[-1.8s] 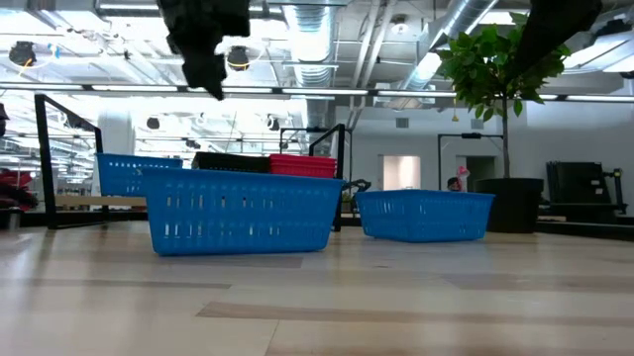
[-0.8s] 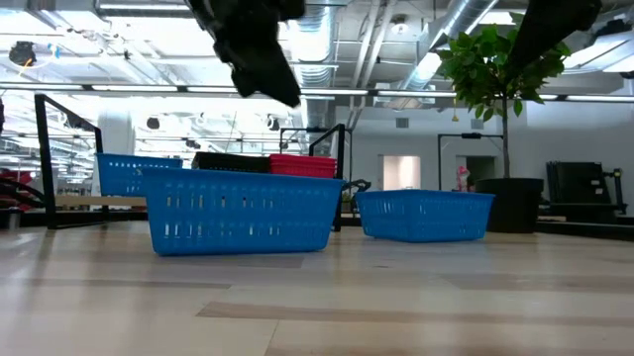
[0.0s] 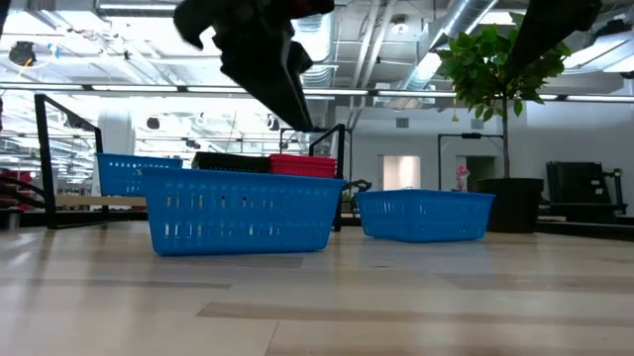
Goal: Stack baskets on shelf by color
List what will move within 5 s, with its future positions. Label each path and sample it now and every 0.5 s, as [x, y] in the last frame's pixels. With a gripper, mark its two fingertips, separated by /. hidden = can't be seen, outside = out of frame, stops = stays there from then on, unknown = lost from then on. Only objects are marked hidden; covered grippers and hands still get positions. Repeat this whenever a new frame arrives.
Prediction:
blue plastic basket: [243, 211] [243, 211] [243, 211] [243, 211] [257, 210] [228, 161] [199, 113] [152, 93] [147, 116] [149, 128] [148, 131]
robot's left gripper: [308, 131]/[304, 130] [323, 136]/[303, 141] [183, 152]/[144, 148] [170, 175]/[119, 179] [172, 202]/[160, 204] [214, 89]/[214, 89] [219, 14]/[219, 14] [158, 84]/[158, 84] [145, 113]/[145, 113] [153, 121]/[153, 121] [154, 122]/[154, 122]

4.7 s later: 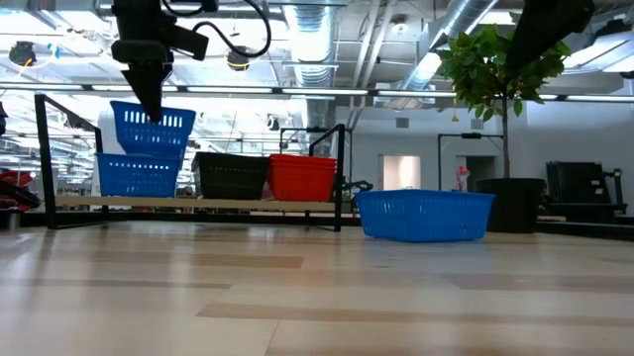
blue plastic basket: [152, 130] [146, 133] [143, 141] [141, 149] [139, 153] [137, 170] stops
robot's left gripper: [156, 121]/[156, 121] [151, 123]/[151, 123] [142, 140]/[142, 140] [145, 141]/[145, 141] [143, 141]/[142, 142] [185, 102]/[182, 97] [324, 91]/[318, 89] [401, 136]/[394, 143] [399, 149]/[392, 155] [397, 161]/[386, 169] [388, 195]/[375, 204]

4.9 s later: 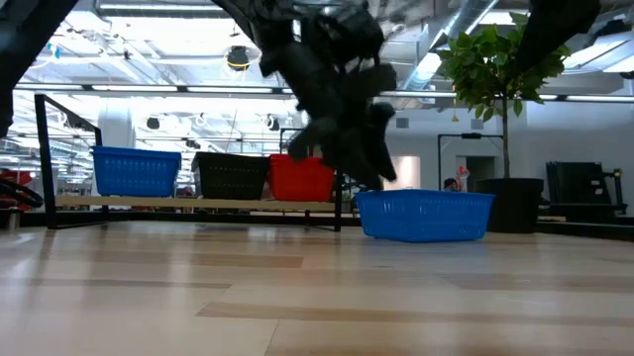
blue plastic basket: [424, 215] [417, 209] [371, 139] [281, 83] [178, 78] [147, 107] [139, 126] [139, 128] [139, 130] [139, 131] [137, 136]
robot's left gripper: [390, 182]/[378, 191] [386, 205]/[383, 208] [385, 172]/[384, 172] [270, 57]/[270, 58] [188, 72]/[188, 72] [153, 92]/[153, 92] [135, 121]/[135, 121] [139, 120]/[139, 120] [138, 120]/[138, 120] [137, 123]/[137, 123] [133, 133]/[133, 133]
robot's right gripper: [522, 66]/[522, 73] [522, 66]/[521, 73] [522, 66]/[522, 73] [521, 66]/[521, 73] [517, 63]/[517, 71] [506, 67]/[507, 74] stops

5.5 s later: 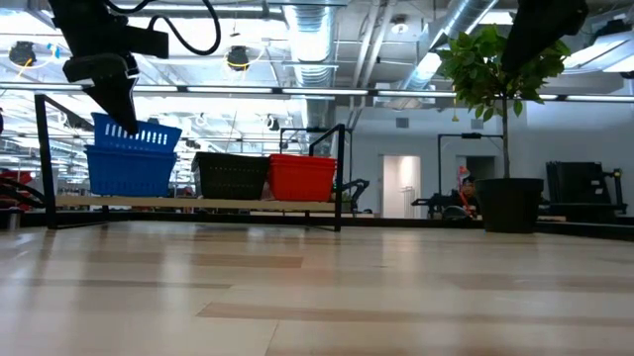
blue plastic basket: [135, 141] [132, 151] [130, 160] [129, 165] stops
robot's left gripper: [135, 133]/[135, 133] [137, 132]/[135, 134] [153, 98]/[152, 97] [140, 127]/[140, 127] [116, 157]/[116, 157] [113, 155]/[113, 155] [117, 154]/[117, 154] [185, 56]/[185, 56] [168, 36]/[168, 36] outside outside
robot's right gripper: [507, 67]/[508, 74] [507, 67]/[508, 74] [507, 67]/[508, 74] [507, 67]/[507, 74] [507, 67]/[507, 74] [505, 65]/[506, 73] [503, 64]/[504, 71] [421, 13]/[420, 19] outside/[469, 3] [500, 37]/[499, 48] [501, 41]/[496, 55]

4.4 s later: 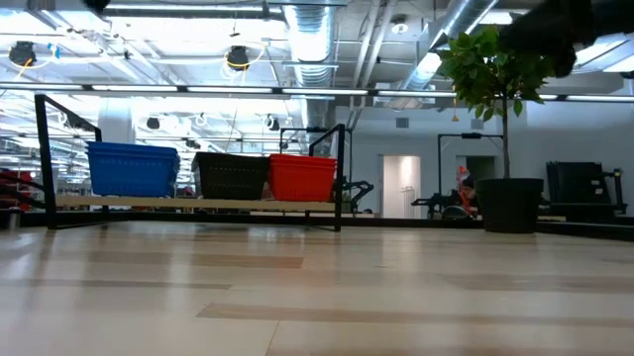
robot's left gripper: outside outside outside [72, 36]/[72, 36] [51, 29]/[51, 29] stops
robot's right gripper: [496, 32]/[496, 43] [502, 38]/[498, 51] [499, 62]/[493, 77] [496, 78]/[491, 91] [497, 105]/[493, 115] stops

